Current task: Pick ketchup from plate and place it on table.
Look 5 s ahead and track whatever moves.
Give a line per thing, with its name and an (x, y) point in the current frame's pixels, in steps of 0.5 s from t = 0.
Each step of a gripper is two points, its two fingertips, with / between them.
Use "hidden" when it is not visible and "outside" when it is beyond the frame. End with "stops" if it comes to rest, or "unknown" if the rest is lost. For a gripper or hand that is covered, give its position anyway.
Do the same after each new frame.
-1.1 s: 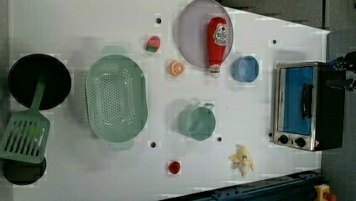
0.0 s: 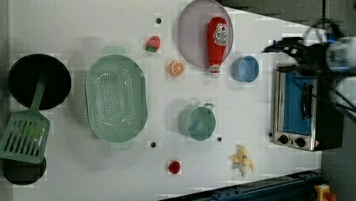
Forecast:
red ketchup bottle: (217, 44) (217, 44) (217, 44) (217, 44) (219, 43) (231, 45) (252, 48) (283, 56) (278, 86) (248, 107) (233, 106)
black robot gripper: (262, 51)/(278, 69) (246, 48)/(262, 62) (231, 45)/(246, 55) (215, 41)/(230, 47) (210, 41)/(226, 46) (219, 43)/(236, 46) (240, 44)/(258, 48) (268, 52)/(288, 56) (263, 81)/(282, 85) (240, 103)/(257, 107) (237, 99)/(254, 108)

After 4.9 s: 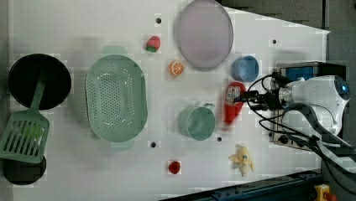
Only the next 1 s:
black robot gripper: (234, 100)/(250, 108) (248, 97)/(265, 110) (284, 84)/(298, 105)

